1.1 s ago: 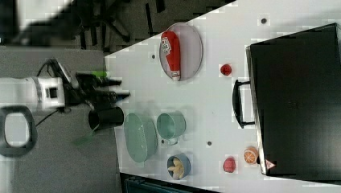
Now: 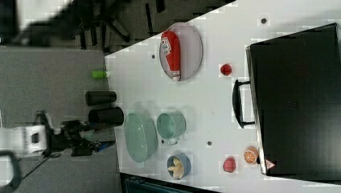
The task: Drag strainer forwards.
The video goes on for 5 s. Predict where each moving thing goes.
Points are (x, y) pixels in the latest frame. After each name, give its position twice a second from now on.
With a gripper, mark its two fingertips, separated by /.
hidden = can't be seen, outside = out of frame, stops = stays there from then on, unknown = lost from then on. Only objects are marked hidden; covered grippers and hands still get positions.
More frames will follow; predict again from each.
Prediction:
green oval strainer: (141, 138) (141, 138) (141, 138) (141, 138) (141, 138) (140, 132) (139, 124) (138, 112) (137, 101) (136, 90) (136, 84)
black robot gripper: (108, 126)/(116, 142) (112, 123)/(119, 139) (117, 121)/(123, 137) (126, 119)/(129, 136) (135, 117)/(136, 134) (139, 112)/(140, 130) (140, 106)/(143, 123) (138, 92)/(141, 109) (137, 80)/(140, 96) (136, 70)/(139, 86) (136, 64)/(139, 81)

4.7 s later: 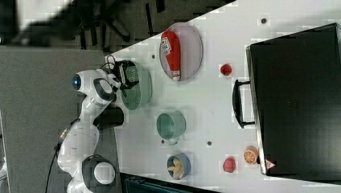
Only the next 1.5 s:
black robot gripper: (135, 65)/(139, 82) (136, 64)/(139, 81) (129, 63)/(132, 80) (113, 63)/(118, 82)

